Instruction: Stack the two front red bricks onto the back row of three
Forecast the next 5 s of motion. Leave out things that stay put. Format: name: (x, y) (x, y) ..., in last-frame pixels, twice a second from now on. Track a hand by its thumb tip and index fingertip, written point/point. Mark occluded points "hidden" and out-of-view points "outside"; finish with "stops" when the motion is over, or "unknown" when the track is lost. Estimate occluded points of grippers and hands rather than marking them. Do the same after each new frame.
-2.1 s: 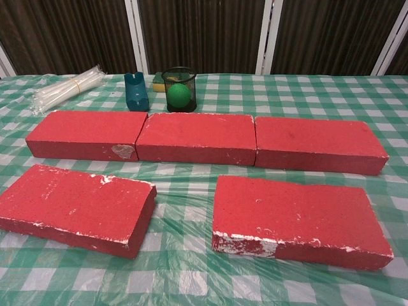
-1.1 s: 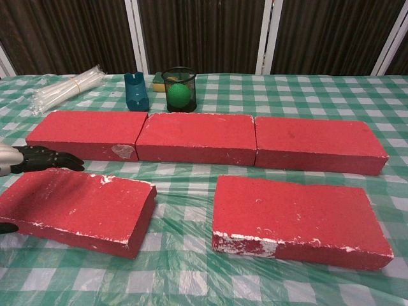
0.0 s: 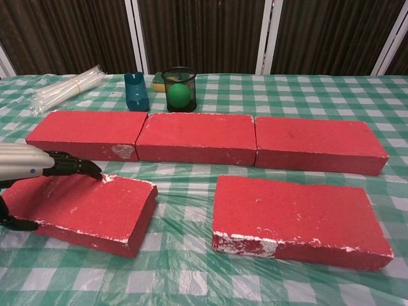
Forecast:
red brick with chipped edges: (78, 208) (82, 203) (84, 201) (82, 200) (78, 192) (72, 149) (91, 103) (129, 106) (141, 113) (138, 117) (137, 118)
left robot hand: (38, 226)/(103, 178) (45, 222)/(109, 175) (48, 221)/(113, 172) (48, 220)/(111, 169) (42, 213)/(104, 160) (40, 175)/(93, 117) (67, 126)/(109, 72) (112, 124)/(147, 79) (125, 129)/(159, 87) (123, 132)/(157, 92) (122, 133)/(156, 93)

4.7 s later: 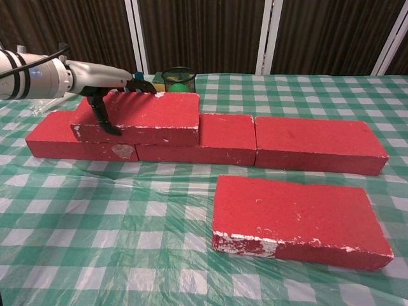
red brick with worn white corner: (298, 221) (298, 221) (298, 221) (298, 221) (298, 221) (298, 221) (298, 221) (298, 221) (298, 221) (297, 219) (297, 195)
left robot hand: (122, 133)/(156, 93) (121, 133)/(155, 92) (122, 133)/(155, 92) (123, 134)/(157, 93) (123, 132)/(157, 92) (123, 131)/(157, 92) (98, 116)/(137, 64) outside outside outside outside
right robot hand: outside outside outside outside outside outside outside (407, 207)/(372, 136) (318, 254)/(290, 170) (301, 253)/(278, 178) (299, 228)/(279, 154)

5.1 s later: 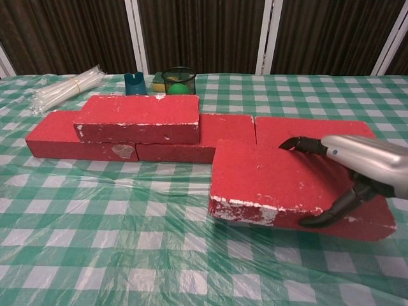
red brick with worn white corner: (298, 189) (282, 90) (275, 89) (268, 109) (269, 115) (264, 118) (262, 119) (261, 120) (259, 122) stops
right robot hand: (299, 222)/(279, 148) (288, 115)/(265, 54) (278, 107)/(261, 63) (270, 126)/(253, 84) (271, 132)/(254, 88) (265, 136)/(250, 91) (263, 137)/(248, 92) (263, 138)/(248, 93) (260, 140)/(246, 95) (260, 142)/(246, 96) (266, 132)/(251, 84)

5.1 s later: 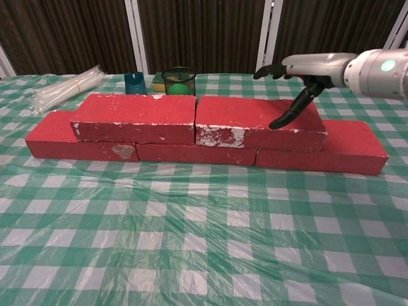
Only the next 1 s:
right robot hand: (269, 127)/(254, 78) (347, 131)/(328, 73) (332, 148)/(314, 94)

